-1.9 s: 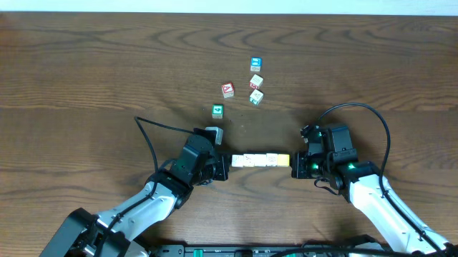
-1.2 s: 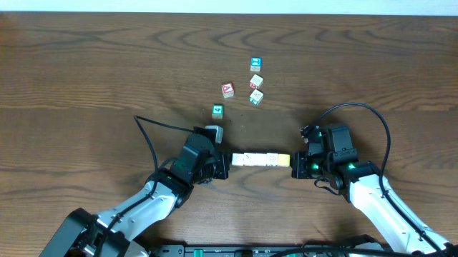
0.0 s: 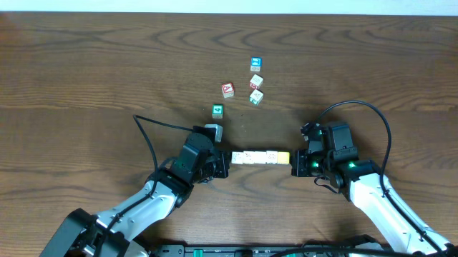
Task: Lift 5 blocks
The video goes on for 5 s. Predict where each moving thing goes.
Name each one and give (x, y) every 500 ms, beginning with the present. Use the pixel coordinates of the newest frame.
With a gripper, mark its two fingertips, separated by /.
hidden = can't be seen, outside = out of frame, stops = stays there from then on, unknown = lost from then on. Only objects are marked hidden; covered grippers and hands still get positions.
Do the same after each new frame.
white letter block: (238, 158) (238, 153) (240, 150) (241, 146) stops
white letter block: (249, 157) (250, 153) (251, 151) (253, 148) (250, 148) stops
white letter block: (260, 158) (261, 154) (263, 152) (264, 151) (262, 148) (262, 147) stops
white letter block: (272, 157) (273, 155) (274, 153) (275, 152) (274, 148) (273, 146) stops
yellow-topped block: (283, 158) (285, 156) (286, 155) (286, 155) (286, 149) (286, 146) (286, 145) stops
robot's left gripper: (233, 156)/(234, 156) (234, 151)/(234, 151) (234, 148)/(235, 148) (235, 143)/(236, 143) stops
robot's right gripper: (288, 160)/(288, 160) (289, 158)/(289, 158) (289, 158)/(289, 158) (289, 158)/(289, 158) (290, 151)/(290, 151) (290, 147)/(290, 147) (290, 147)/(290, 147) stops

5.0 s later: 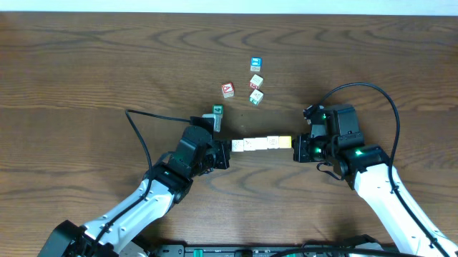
white letter block: (238, 146) (238, 144) (239, 143) (240, 141) stops
robot's left gripper: (233, 144)/(234, 144) (234, 142)/(235, 142) (234, 141)/(235, 141) (234, 140)/(235, 140) (236, 134)/(237, 134) stops

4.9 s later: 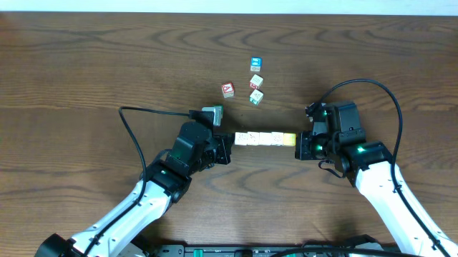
white letter block: (241, 138) (241, 139) (241, 140) (240, 143) (240, 146) (239, 146) (239, 147) (239, 149) (238, 153) (238, 155) (238, 157)
white letter block: (253, 138) (253, 139) (253, 139) (253, 142) (251, 144) (251, 145) (251, 146) (251, 148) (250, 152) (250, 154) (249, 156)
white letter block: (266, 138) (266, 139) (266, 140) (265, 142) (263, 143) (263, 144) (263, 146) (263, 149) (262, 152) stops
white letter block: (277, 138) (277, 139) (277, 139) (276, 141) (276, 142) (275, 143) (275, 145) (275, 148) (273, 152) stops
yellow-topped block: (289, 139) (289, 140) (289, 140) (288, 141) (288, 142) (287, 142) (287, 145) (287, 150) (285, 152) stops
robot's left gripper: (235, 136)/(236, 136) (235, 136)/(236, 136) (236, 136)/(236, 136) (235, 140)/(236, 140) (234, 143)/(235, 143) (234, 144)/(235, 144) (234, 145)/(235, 145) (234, 145)/(235, 145) (233, 149)/(234, 149) (235, 152)/(236, 152) (233, 155)/(234, 155)
robot's right gripper: (293, 141)/(293, 141) (293, 141)/(293, 141) (293, 142)/(293, 142) (293, 143)/(293, 143) (292, 144)/(292, 144) (292, 144)/(292, 144) (292, 146)/(292, 146) (291, 152)/(291, 152) stops

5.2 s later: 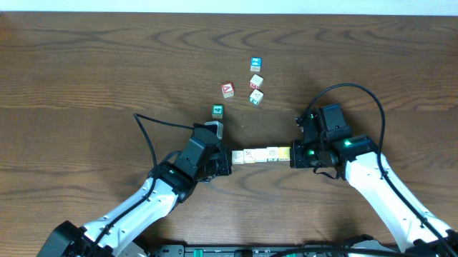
white letter block: (238, 157) (239, 158) (238, 160) (237, 162) (237, 165) (238, 169) (240, 171) stops
white letter block: (249, 156) (250, 157) (250, 159) (248, 161) (248, 163) (249, 168) (250, 170) stops
white letter block: (261, 156) (262, 157) (261, 159) (260, 161) (259, 163) (261, 167) (262, 171) stops
white letter block: (273, 154) (273, 156) (272, 158) (271, 159) (270, 161) (271, 166) (273, 171) stops
yellow-topped block: (284, 153) (284, 157) (283, 158) (282, 159) (281, 160) (282, 165) (283, 171) stops
robot's left gripper: (234, 155)/(234, 155) (234, 156)/(235, 155) (234, 158)/(235, 158) (233, 162)/(234, 162) (233, 164)/(233, 164) (235, 168)/(236, 168) (235, 170)/(236, 170) (234, 171)/(234, 171) (233, 172)/(235, 172) (232, 174)/(235, 174) (227, 174)/(236, 173)
robot's right gripper: (289, 155)/(289, 155) (288, 160)/(288, 160) (289, 159)/(289, 159) (287, 159)/(287, 159) (287, 161)/(287, 161) (289, 167)/(289, 167) (289, 173)/(289, 173) (289, 172)/(289, 172) (290, 173)/(290, 173) (291, 172)/(295, 172) (299, 176)/(306, 176)

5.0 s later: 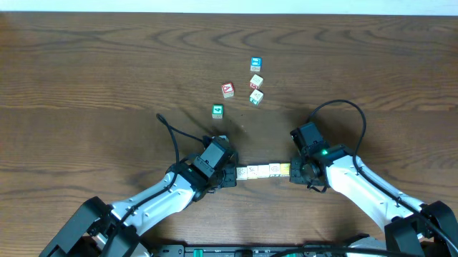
robot's left gripper: (227, 174)/(236, 173) (221, 151)/(232, 152) (199, 123)/(223, 124) (181, 100)/(208, 102) (130, 106)/(162, 108) (114, 138)/(145, 136) (112, 149)/(142, 143) stops
robot's right gripper: (299, 174)/(307, 175) (297, 123)/(320, 127) (291, 124)/(323, 129) (288, 126)/(320, 131) (288, 126)/(320, 131) (288, 126)/(320, 131) (288, 126)/(320, 131) (288, 126)/(320, 131) (296, 122)/(331, 127) (322, 142)/(360, 145) (332, 146)/(370, 149)

